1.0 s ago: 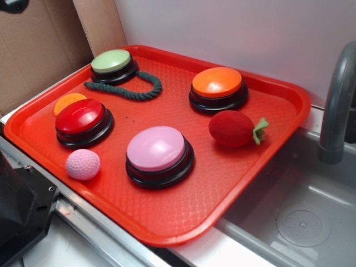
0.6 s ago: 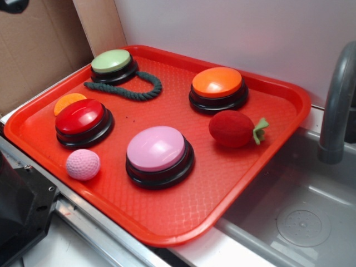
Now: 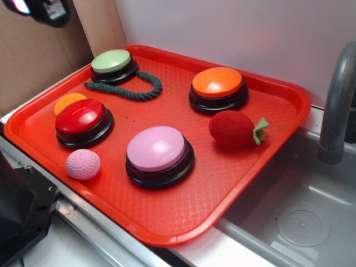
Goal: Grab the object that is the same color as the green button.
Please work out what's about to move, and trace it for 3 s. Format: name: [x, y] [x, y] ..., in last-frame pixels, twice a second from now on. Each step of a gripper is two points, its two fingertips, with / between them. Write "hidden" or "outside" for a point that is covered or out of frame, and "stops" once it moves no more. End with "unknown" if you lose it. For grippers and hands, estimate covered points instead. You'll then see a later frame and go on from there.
robot's right gripper: [38, 17]/[64, 25] [80, 32]/[105, 40] [111, 58]/[137, 67] [132, 83]/[153, 95] [140, 93]/[160, 106] [148, 95]/[162, 105] [153, 96]/[160, 102]

